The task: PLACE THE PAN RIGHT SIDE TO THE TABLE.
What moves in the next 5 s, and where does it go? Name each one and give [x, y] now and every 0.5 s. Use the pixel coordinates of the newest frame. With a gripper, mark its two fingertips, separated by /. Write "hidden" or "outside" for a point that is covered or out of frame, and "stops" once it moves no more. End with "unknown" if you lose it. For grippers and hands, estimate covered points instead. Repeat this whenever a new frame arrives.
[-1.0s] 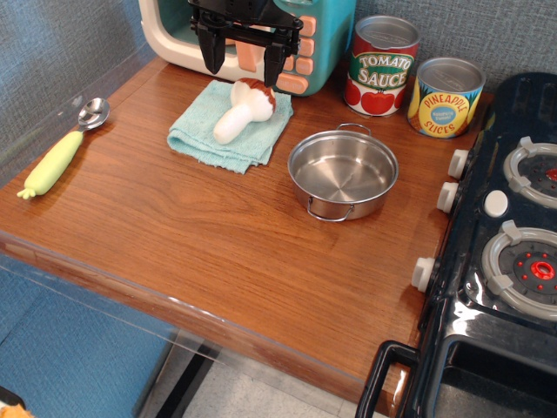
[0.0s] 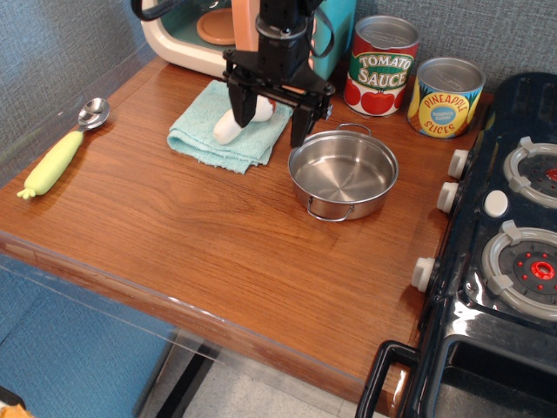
small steel pan with two handles: [343, 175] [343, 175] [343, 175] [338, 170] [324, 149] [297, 214] [301, 241] [290, 255] [289, 267] stops
black robot gripper: [243, 126]/[297, 146] [254, 152]/[305, 174] [273, 165]/[305, 178] [280, 168]/[292, 173] [265, 152]/[277, 159] [240, 200]/[253, 207] [244, 221]/[258, 230] [234, 228]/[247, 238] [230, 229]/[251, 246] [218, 207]/[257, 237] [211, 193]/[260, 232]

